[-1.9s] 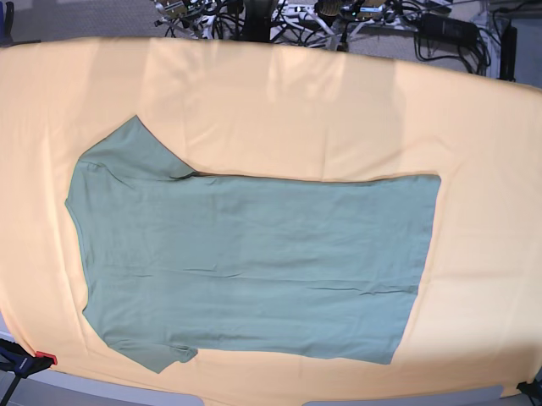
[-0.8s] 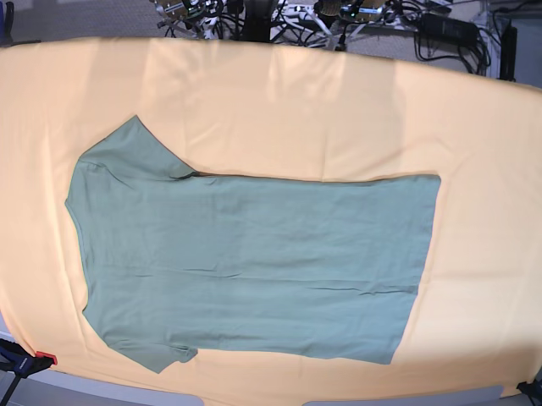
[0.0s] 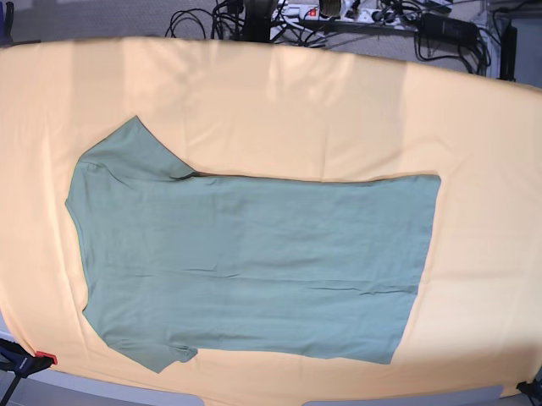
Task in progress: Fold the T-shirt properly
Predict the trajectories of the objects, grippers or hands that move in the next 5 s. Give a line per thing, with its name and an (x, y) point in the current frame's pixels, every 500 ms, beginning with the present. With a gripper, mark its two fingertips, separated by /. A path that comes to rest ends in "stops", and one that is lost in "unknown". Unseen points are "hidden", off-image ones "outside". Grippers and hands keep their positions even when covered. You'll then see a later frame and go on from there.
green T-shirt: (243, 257) (243, 257) (243, 257) (243, 257) (243, 257) (243, 257) (243, 257) (242, 258) (242, 258) (242, 260) (238, 245)
robot's left gripper: outside outside (416, 36)/(415, 36) (435, 123)/(434, 122) (448, 200)/(432, 171) (430, 208)/(424, 177) (419, 212)/(412, 181) (422, 205)/(422, 204) (422, 205)/(422, 204) (422, 204)/(422, 203) (427, 210)/(427, 208)
robot's right gripper: outside outside outside (101, 96)/(100, 97) (113, 148)/(100, 156) (118, 140)/(89, 159) (122, 140)/(92, 158) (106, 142)/(82, 163) (114, 147)/(94, 168) (111, 150)/(95, 166) (95, 167)/(94, 169)

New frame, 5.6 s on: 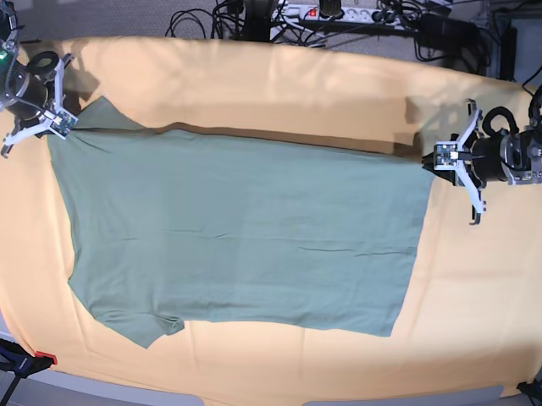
green T-shirt: (233, 228) (226, 191) (229, 166) (232, 164) (231, 174) (229, 185) (229, 191) stops
robot's left gripper: (425, 169)/(425, 168) (416, 111)/(416, 109) (421, 77)/(421, 75) (408, 108)/(408, 106) (405, 153)/(405, 151) (409, 172)/(409, 170) (410, 197)/(404, 163) (433, 175)/(433, 140) (433, 175)/(433, 140) (430, 175)/(429, 140) (428, 175)/(428, 139)
robot's right gripper: (66, 129)/(65, 131) (57, 90)/(55, 92) (60, 53)/(58, 55) (65, 96)/(63, 98) (43, 134)/(42, 136) (65, 132)/(64, 134) (67, 141)/(43, 159) (75, 111)/(58, 135) (61, 91)/(45, 115) (59, 96)/(43, 119) (56, 96)/(40, 118)

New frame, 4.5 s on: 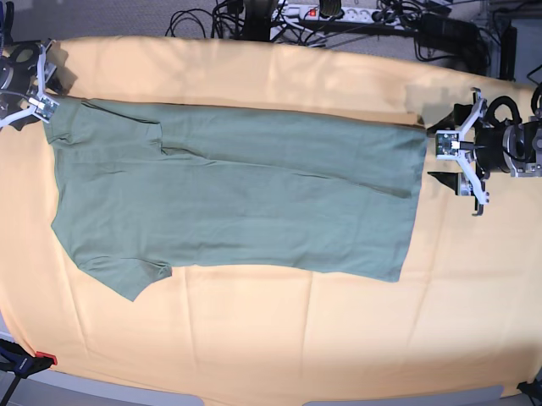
green T-shirt: (230, 190) (230, 190) (230, 191) (230, 191) (230, 191) (230, 191) (230, 191) (230, 191) (229, 192) (232, 181) (234, 167)
robot's left gripper: (430, 175)/(429, 140) (428, 175)/(428, 139) (427, 174)/(427, 139) (421, 143)/(422, 109) (421, 142)/(425, 110) (412, 148)/(415, 116) (406, 159)/(407, 129) (408, 169)/(407, 140) (405, 150)/(405, 147) (419, 128)/(420, 126) (429, 118)/(430, 116)
robot's right gripper: (59, 96)/(43, 119) (56, 96)/(40, 118) (45, 116)/(42, 118) (44, 115)/(42, 118) (44, 114)/(41, 117) (44, 115)/(42, 118) (44, 115)/(42, 118) (45, 115)/(42, 118) (44, 115)/(42, 118) (42, 111)/(40, 114) (39, 83)/(37, 87)

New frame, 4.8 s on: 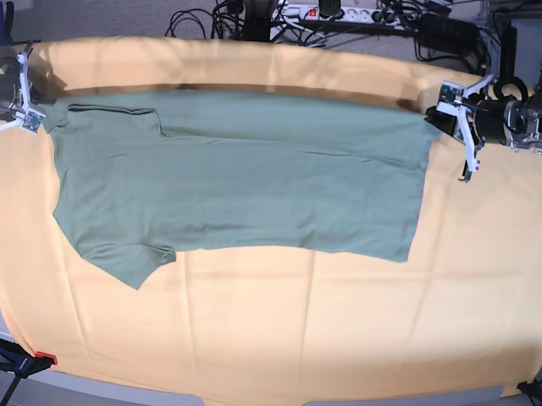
green T-shirt: (234, 175) (236, 155) (236, 144) stops
robot's left gripper: (427, 121)/(428, 119) (433, 98)/(434, 96) (430, 85)/(431, 83) (425, 99)/(433, 70) (437, 224)/(425, 191) (461, 261)/(444, 251) (418, 237)/(403, 230) (382, 230)/(382, 230) stops
robot's right gripper: (36, 98)/(34, 102) (39, 67)/(37, 70) (40, 55)/(38, 58) (42, 46)/(29, 69) (5, 132)/outside (1, 142)/outside (1, 144)/outside (11, 145)/outside (2, 210)/outside (41, 242)/(30, 235) (85, 241)/(79, 231)

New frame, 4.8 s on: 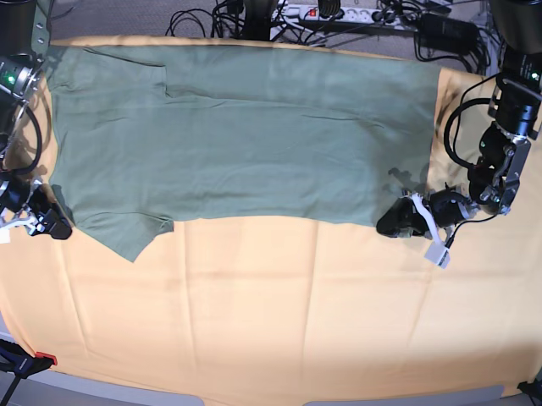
green T-shirt: (235, 140) (236, 144) (237, 149) (236, 171) (234, 194) (232, 187) (231, 183) (231, 179) (229, 175) (229, 172) (228, 170)
robot's left gripper: (383, 228)/(383, 228) (383, 229)/(383, 228) (383, 229)/(383, 229) (388, 277)/(387, 277) (370, 275)/(370, 274) (367, 258)/(367, 258) (373, 267)/(373, 267) (379, 265)/(378, 264) (372, 219)/(372, 219) (385, 224)/(385, 223) (393, 208)/(393, 208)
robot's right gripper: (68, 242)/(61, 232) (93, 234)/(87, 225) (98, 233)/(97, 232) (87, 273)/(85, 272) (84, 276)/(82, 275) (93, 259)/(91, 259) (81, 255)/(79, 254) (83, 253)/(82, 252) (86, 248)/(84, 247) stops

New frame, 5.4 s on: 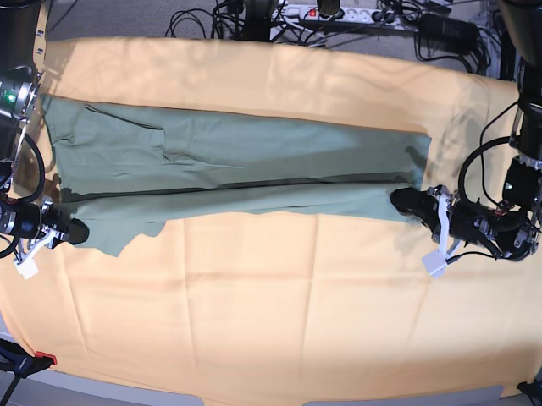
robot's left gripper: (395, 202)/(394, 201) (390, 174)/(383, 165) (396, 201)/(386, 191) (396, 201)/(386, 191) (396, 201)/(386, 191) (396, 201)/(386, 191) (396, 201)/(386, 191) (395, 204)/(385, 195) (413, 236)/(402, 228) (448, 259)/(438, 252) (491, 272)/(481, 267)
robot's right gripper: (86, 245)/(85, 244) (86, 247)/(85, 246) (67, 286)/(57, 279) (101, 264)/(85, 259) (115, 246)/(102, 240) (119, 248)/(111, 243) (116, 245)/(116, 244) (124, 211)/(123, 211) (103, 176)/(102, 176) (85, 179)/(77, 183) (85, 189)/(85, 190)

